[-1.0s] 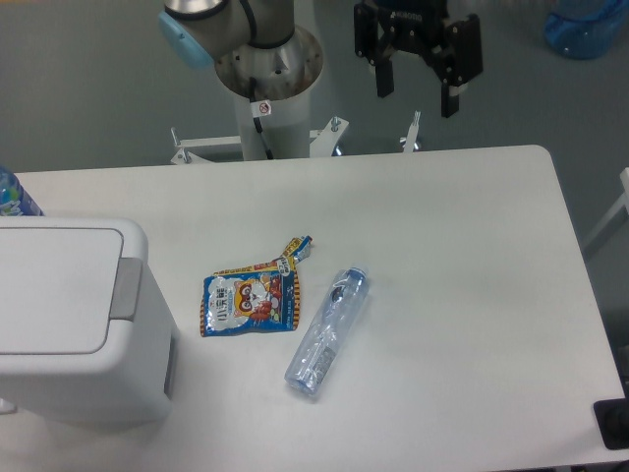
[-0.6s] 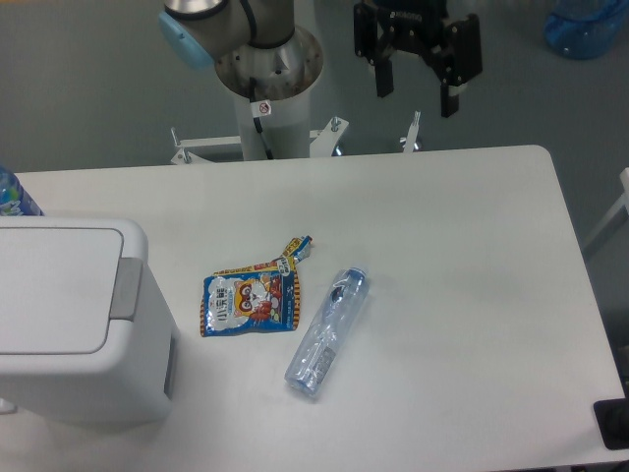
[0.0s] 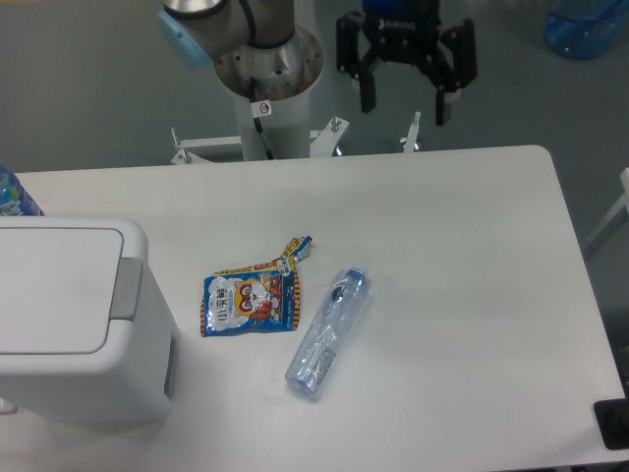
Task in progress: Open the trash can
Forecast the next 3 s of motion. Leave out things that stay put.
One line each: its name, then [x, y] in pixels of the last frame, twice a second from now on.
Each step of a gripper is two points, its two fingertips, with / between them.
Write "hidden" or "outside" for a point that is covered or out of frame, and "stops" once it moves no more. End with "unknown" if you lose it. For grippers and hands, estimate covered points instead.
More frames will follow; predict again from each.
gripper: [444, 120]/[374, 109] [381, 163]/[308, 152] [286, 228]/[208, 221] [231, 268]/[151, 264] [218, 284]/[140, 279] [212, 291]/[135, 286] [212, 292]/[135, 286]

